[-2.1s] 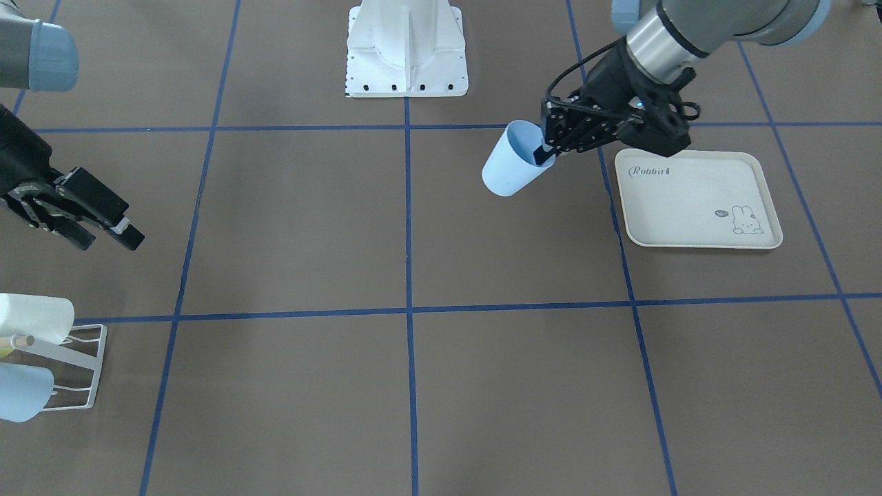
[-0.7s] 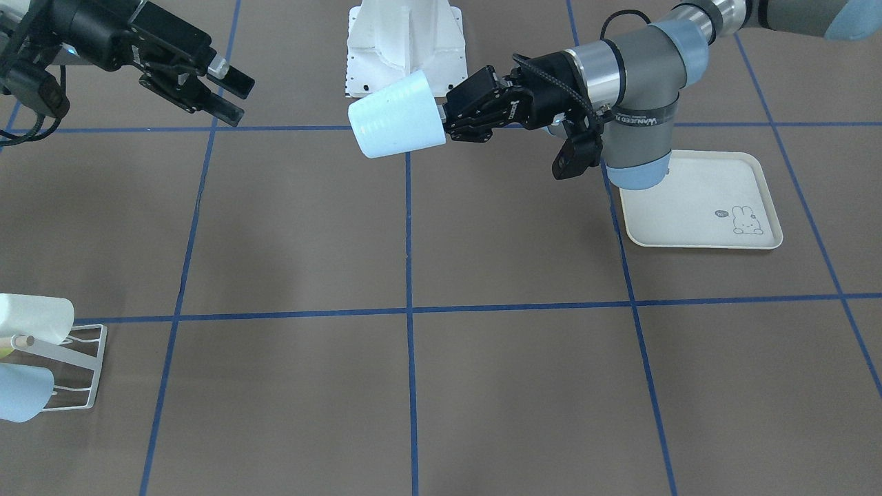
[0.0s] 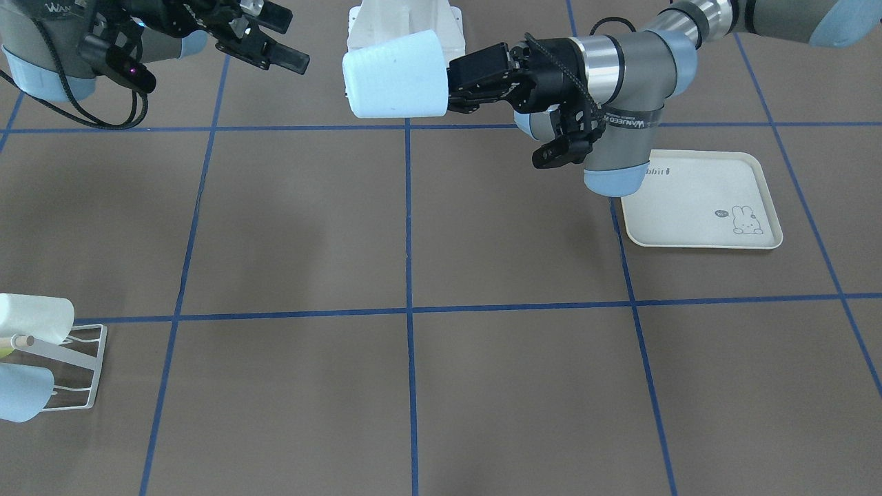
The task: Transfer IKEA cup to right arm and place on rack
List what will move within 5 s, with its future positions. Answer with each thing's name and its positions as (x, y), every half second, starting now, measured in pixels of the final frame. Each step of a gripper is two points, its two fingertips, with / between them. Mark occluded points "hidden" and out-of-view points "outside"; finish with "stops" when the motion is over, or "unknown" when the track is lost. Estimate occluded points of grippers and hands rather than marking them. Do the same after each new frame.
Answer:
light blue plastic cup: (395, 77) (382, 65) (369, 52) (361, 41) (356, 32) (354, 28) (353, 26) (350, 27) (335, 39) hidden hidden
robot's left gripper: (401, 90)/(401, 89) (391, 81)/(391, 80) (376, 67)/(376, 67) (365, 49)/(365, 48) (362, 41)/(362, 40) (359, 40)/(359, 39) (359, 39)/(359, 38) (359, 42)/(364, 25) (371, 60)/(376, 40) (398, 99)/(403, 81) (410, 122)/(415, 107)
robot's right gripper: (290, 23)/(306, 64) (305, 18)/(320, 61) (310, 21)/(326, 65) (311, 20)/(328, 64) (316, 19)/(332, 63) (322, 16)/(337, 61) (335, 26)/(345, 58) (336, 25)/(345, 56) (292, 66)/(306, 94) (141, 273)/(144, 282) outside

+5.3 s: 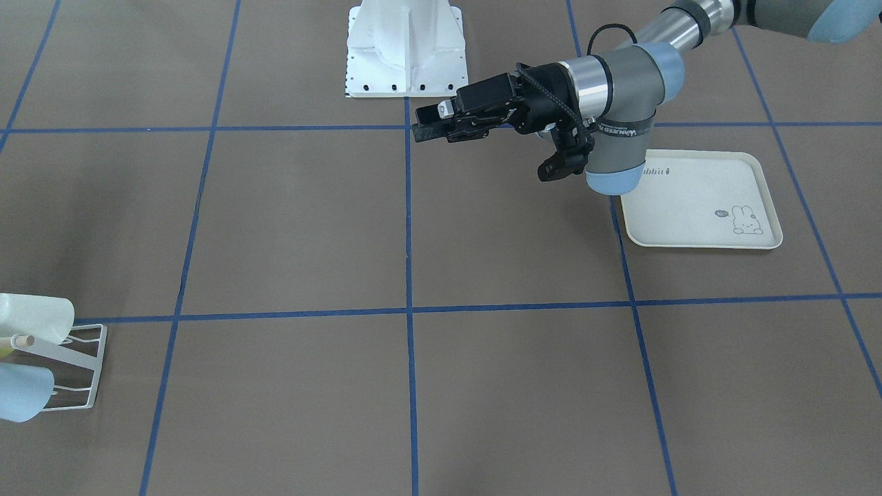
robot's left gripper: (412, 134)/(416, 119) (412, 143)/(416, 130) (411, 144)/(414, 131) (411, 145)/(415, 132) (412, 148)/(415, 135) (415, 151)/(417, 137) (475, 217)/(468, 199) (670, 292)/(640, 264) outside/(870, 297) outside outside

